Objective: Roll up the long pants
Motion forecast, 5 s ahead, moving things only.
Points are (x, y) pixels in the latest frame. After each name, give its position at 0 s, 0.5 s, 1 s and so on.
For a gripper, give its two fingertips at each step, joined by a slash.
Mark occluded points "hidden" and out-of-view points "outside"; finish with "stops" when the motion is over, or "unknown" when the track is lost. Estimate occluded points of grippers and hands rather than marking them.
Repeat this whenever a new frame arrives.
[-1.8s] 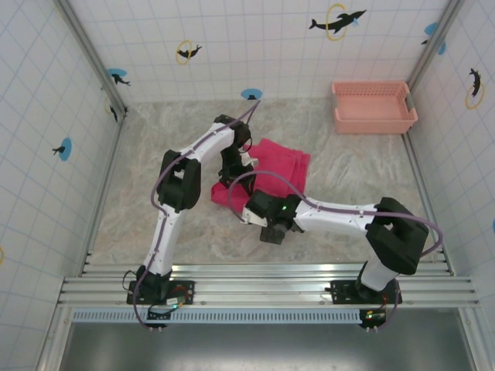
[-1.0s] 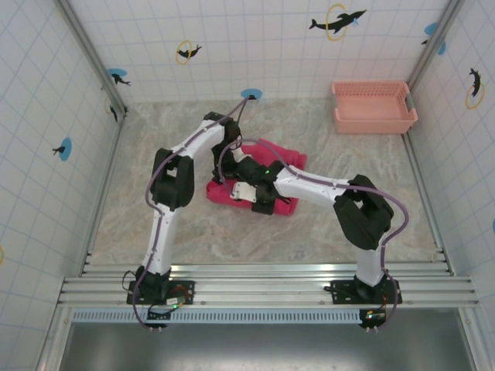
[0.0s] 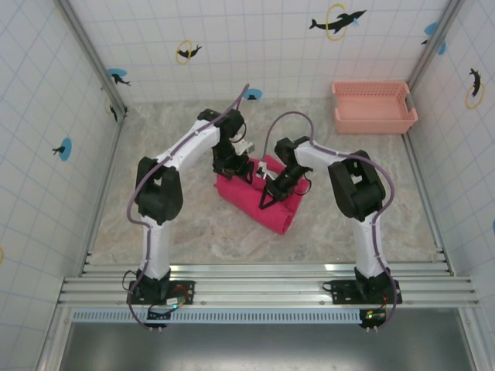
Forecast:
pink long pants: (264, 195) (265, 194) (267, 188) (266, 186) (264, 184) (256, 185) (239, 187) (241, 182) (248, 179) stops
robot's left gripper: (231, 179)/(250, 183) (241, 184)/(258, 184) (243, 184)/(260, 183) (243, 185)/(260, 183) (242, 184)/(259, 183) (235, 180)/(256, 180) (209, 160)/(233, 165) (213, 168)/(237, 175) (229, 172)/(252, 176) stops
robot's right gripper: (262, 207)/(264, 207) (263, 206)/(269, 206) (284, 185)/(300, 172) (285, 232)/(290, 209) (287, 218)/(288, 205) (275, 215)/(276, 212) (261, 209)/(263, 209) (255, 198)/(257, 199) (256, 196)/(259, 199) (265, 189)/(278, 183) (273, 183)/(288, 181)

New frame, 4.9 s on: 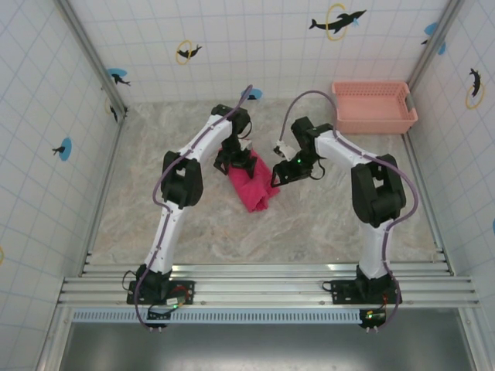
pink long pants: (250, 179) (250, 180) (251, 175) (251, 164) (257, 149) (288, 124) (320, 98) (349, 79) (369, 91) (374, 92) (375, 97)
robot's left gripper: (228, 176)/(251, 179) (228, 176)/(251, 179) (229, 179)/(252, 181) (227, 181)/(250, 182) (240, 132)/(261, 121) (230, 112)/(249, 99) (208, 128)/(228, 115) (195, 146)/(216, 135) (194, 153)/(215, 143) (189, 165)/(211, 156) (186, 172)/(209, 162)
robot's right gripper: (272, 186)/(287, 181) (264, 177)/(278, 181) (254, 183)/(266, 187) (257, 187)/(260, 188) (258, 162)/(261, 163) (270, 128)/(273, 129) (310, 90)/(312, 92) (354, 82)/(358, 84) (370, 96)/(375, 98) (376, 83)/(380, 85) (361, 92)/(371, 97)

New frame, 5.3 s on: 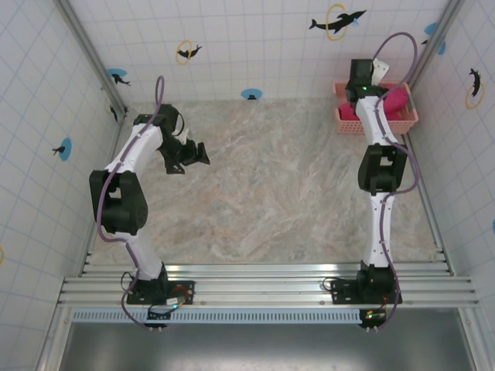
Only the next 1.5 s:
robot's left gripper: (185, 172)/(208, 163) (161, 157)/(186, 156) (179, 171)/(202, 181) (177, 167)/(201, 176)
robot's right gripper: (362, 82)/(382, 93) (362, 62)/(393, 69) (339, 165)/(366, 165) (332, 157)/(360, 153)

